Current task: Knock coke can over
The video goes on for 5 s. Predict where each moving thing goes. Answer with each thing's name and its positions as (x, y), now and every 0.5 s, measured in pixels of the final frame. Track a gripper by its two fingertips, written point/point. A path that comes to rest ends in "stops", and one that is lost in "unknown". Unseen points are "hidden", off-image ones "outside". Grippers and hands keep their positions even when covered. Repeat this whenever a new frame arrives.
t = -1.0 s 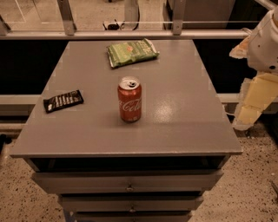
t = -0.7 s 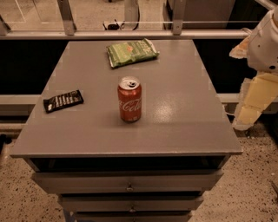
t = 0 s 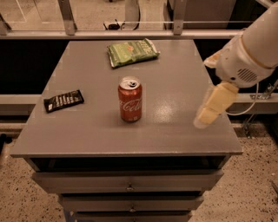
red Coca-Cola can: (130, 99) (130, 99) (130, 99) (129, 98) (130, 93) (135, 90) (141, 90) (145, 97) (147, 101) (146, 102) (134, 108)
robot gripper: (199, 124)/(205, 63) (156, 117)/(171, 67) (135, 113)/(151, 69) (118, 107)/(130, 82) (119, 101)/(128, 83) (125, 98)/(132, 80) (132, 101)/(136, 82) (140, 110)/(140, 88) (143, 115)/(142, 92) (143, 118)/(141, 94) (146, 129)/(136, 79)

